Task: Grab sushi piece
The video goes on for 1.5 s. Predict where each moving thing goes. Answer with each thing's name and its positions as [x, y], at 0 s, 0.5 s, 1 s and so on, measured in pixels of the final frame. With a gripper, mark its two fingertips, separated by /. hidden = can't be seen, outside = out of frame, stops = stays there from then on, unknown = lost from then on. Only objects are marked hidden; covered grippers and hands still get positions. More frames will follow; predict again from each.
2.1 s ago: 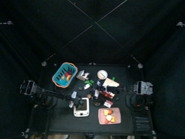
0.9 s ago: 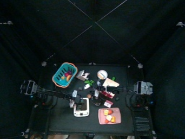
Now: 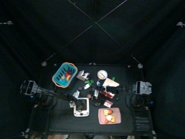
left gripper: [79, 92]/[73, 100] [79, 92]/[73, 100] [80, 93]/[72, 100] [82, 94]/[72, 100]

